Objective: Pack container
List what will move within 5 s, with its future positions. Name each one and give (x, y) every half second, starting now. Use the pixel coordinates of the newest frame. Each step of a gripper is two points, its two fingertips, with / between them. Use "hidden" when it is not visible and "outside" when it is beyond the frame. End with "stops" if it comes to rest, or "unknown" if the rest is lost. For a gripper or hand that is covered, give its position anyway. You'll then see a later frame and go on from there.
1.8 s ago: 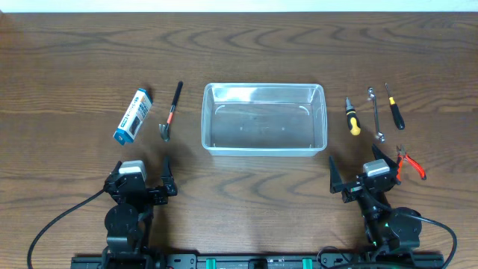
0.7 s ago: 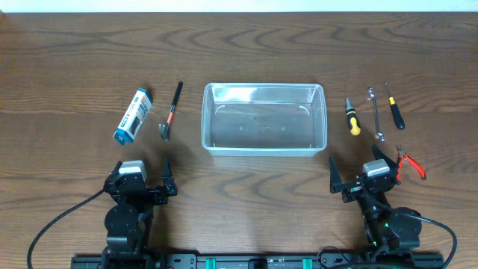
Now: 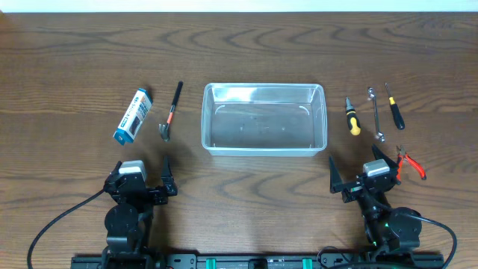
robot's right gripper: (331, 156)/(371, 145) (331, 156)/(371, 145) (360, 131)/(408, 128) (367, 52)/(417, 44) (351, 78)/(389, 74) (350, 88)/(376, 86) (348, 110)/(373, 106) (347, 122)/(368, 119) (348, 122)/(365, 119) (348, 124)/(361, 122) (350, 123)/(357, 122)

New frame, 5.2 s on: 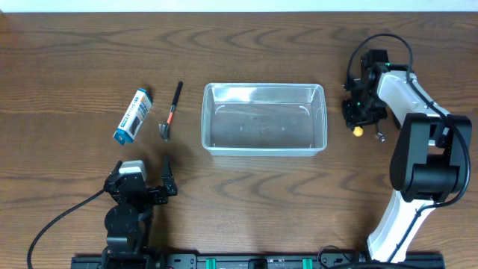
stubby yellow and black screwdriver: (353, 120) (356, 75) (301, 70) (252, 96) (241, 114) (249, 132) stops
robot's right gripper: (350, 124)/(358, 123) (354, 79)/(362, 78) (291, 78)/(297, 73) (245, 105)/(247, 96) (248, 119)/(249, 112) (253, 137)/(254, 131) (249, 142)/(256, 124) (269, 97)/(288, 74) (362, 72)/(390, 66) (372, 95)/(393, 92) (367, 114)/(385, 113)

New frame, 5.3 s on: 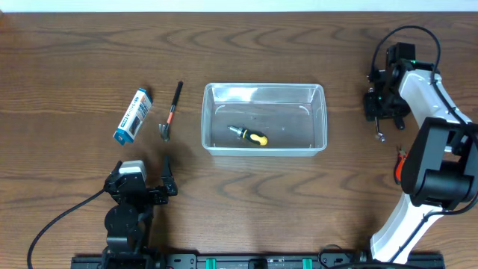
silver wrench: (376, 114) (376, 114) (376, 114) (376, 115) (375, 117) (370, 74) (313, 60) (275, 87) (262, 114) (268, 134) (268, 136)
robot's right gripper: (369, 117)/(387, 115) (372, 114)/(390, 113) (370, 116)/(384, 115) (376, 116)/(377, 116) (376, 117)/(376, 117) (381, 71)/(381, 71) (309, 56)/(309, 56) (255, 88)/(255, 88) (265, 117)/(265, 117) (268, 136)/(270, 130) (266, 122)/(271, 113)

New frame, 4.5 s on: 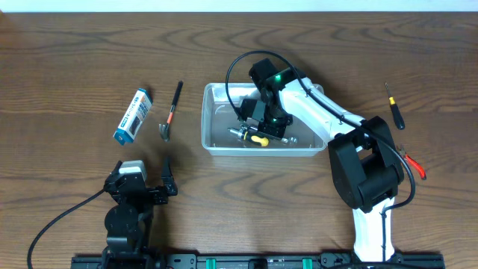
slim file with black and yellow handle: (395, 108) (395, 108) (395, 108) (395, 108) (395, 108) (395, 108) (394, 106) (393, 107) (390, 107) (395, 88) (375, 59)
robot's right gripper: (268, 136)/(270, 130) (266, 122)/(271, 113) (333, 67)/(351, 58) (403, 78)/(427, 76) (397, 109)/(419, 108) (389, 116)/(410, 114) (385, 122)/(402, 120) (391, 121)/(396, 121) (389, 122)/(394, 121) (394, 102)/(399, 102) (376, 71)/(381, 69)

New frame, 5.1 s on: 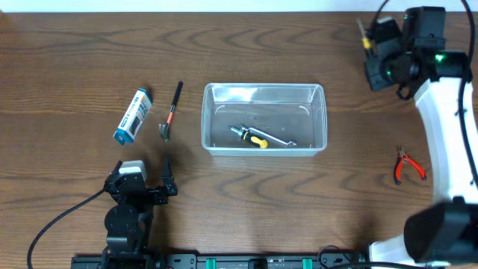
slim file with black and yellow handle: (370, 54) (292, 76) (270, 110) (267, 130) stops
robot's right gripper: (366, 67)/(372, 64) (300, 89)/(304, 84) (282, 118)/(284, 114) (278, 134)/(280, 130) (273, 132)/(277, 122) (270, 128)/(282, 111) (307, 78)/(345, 65) (364, 79)/(409, 76) (375, 131)/(414, 138) (386, 154)/(416, 167) (382, 157)/(412, 170)

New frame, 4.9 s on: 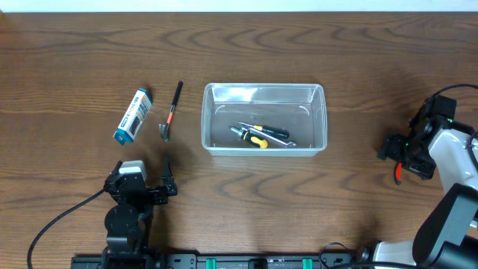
red-handled pliers: (408, 164) (406, 164) (405, 163) (402, 160) (407, 148) (389, 91) (323, 67) (276, 87) (269, 104) (268, 110) (267, 112)
robot's right gripper: (383, 156)/(413, 169) (376, 162)/(405, 174) (384, 163)/(398, 169) (390, 166)/(392, 166) (392, 163)/(394, 164) (392, 90)/(394, 90) (310, 70)/(312, 68) (275, 95)/(276, 94) (273, 114)/(274, 112) (266, 120)/(273, 110) (261, 118)/(272, 106)

